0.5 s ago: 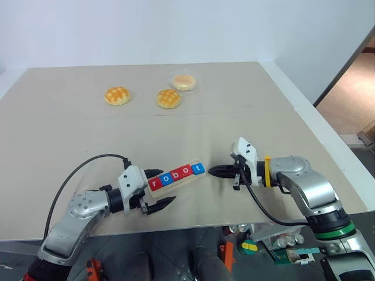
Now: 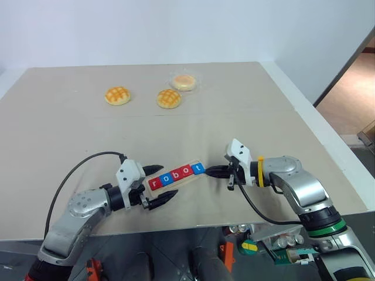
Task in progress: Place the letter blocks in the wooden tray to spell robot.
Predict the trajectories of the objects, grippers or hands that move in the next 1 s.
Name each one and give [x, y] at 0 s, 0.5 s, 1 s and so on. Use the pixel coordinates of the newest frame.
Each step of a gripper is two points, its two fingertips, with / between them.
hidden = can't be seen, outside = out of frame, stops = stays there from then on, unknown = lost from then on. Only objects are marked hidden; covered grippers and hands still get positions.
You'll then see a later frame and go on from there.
right gripper: [204, 172]/[204, 171] [199, 171]/[199, 170] [196, 172]/[196, 171]

